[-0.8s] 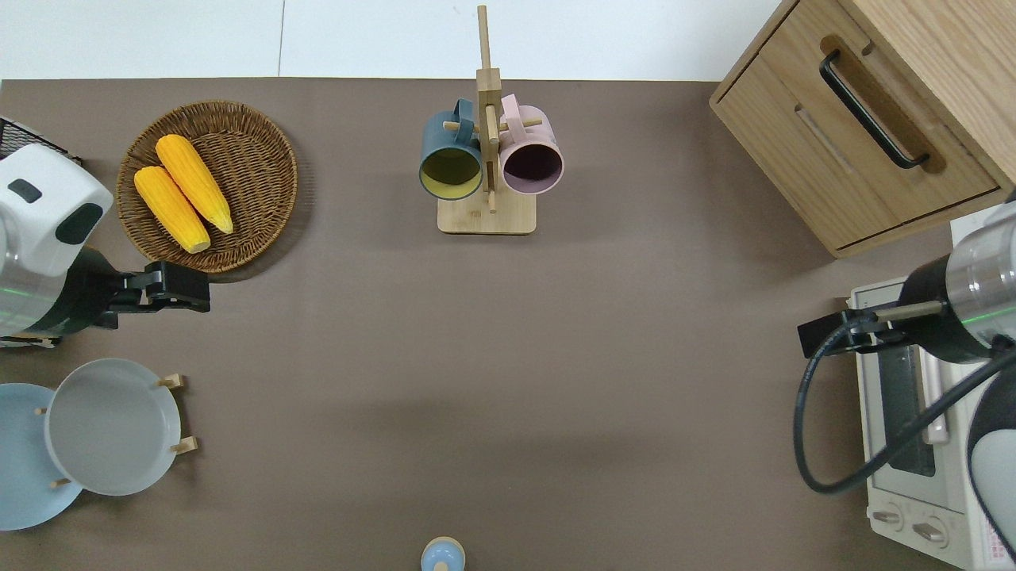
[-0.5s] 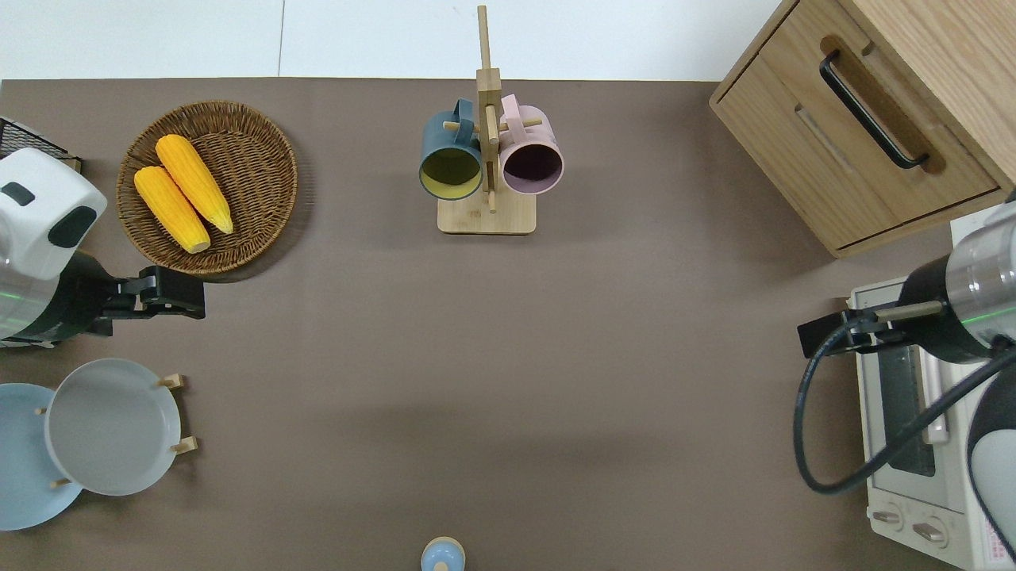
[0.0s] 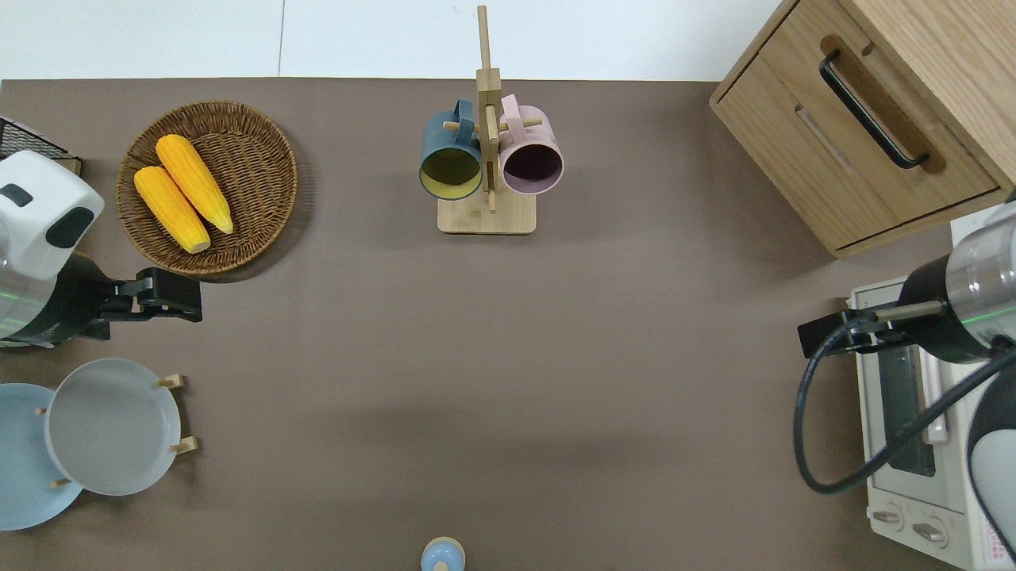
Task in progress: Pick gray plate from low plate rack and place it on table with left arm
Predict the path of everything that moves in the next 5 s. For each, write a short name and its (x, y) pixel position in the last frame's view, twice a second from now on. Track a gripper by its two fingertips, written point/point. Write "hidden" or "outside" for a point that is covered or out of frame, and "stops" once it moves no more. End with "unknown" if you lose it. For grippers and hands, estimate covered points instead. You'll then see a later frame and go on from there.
gray plate: (113, 427) (113, 427) (113, 427) (114, 427) (114, 427) (106, 420) (153, 406) (237, 384) (297, 395) (316, 405) (325, 402)
left gripper: (202, 298)/(198, 305) (171, 338)/(163, 347) (140, 377)/(127, 389) (113, 394)/(99, 406) (87, 411)/(75, 420) (73, 402)/(64, 413) (115, 392)/(106, 401) (201, 371)/(194, 378) (268, 384)/(262, 390) (289, 394)/(282, 401) (299, 385)/(291, 394)

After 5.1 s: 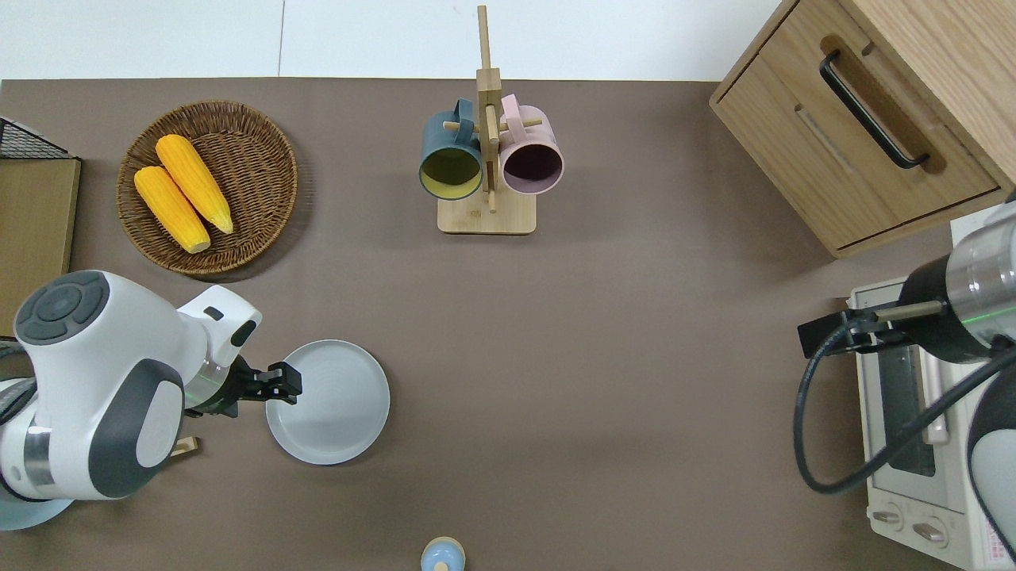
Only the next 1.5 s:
left gripper: (302, 382)/(294, 392) (268, 354)/(261, 362) (234, 326)/(229, 333) (206, 303)/(203, 309)

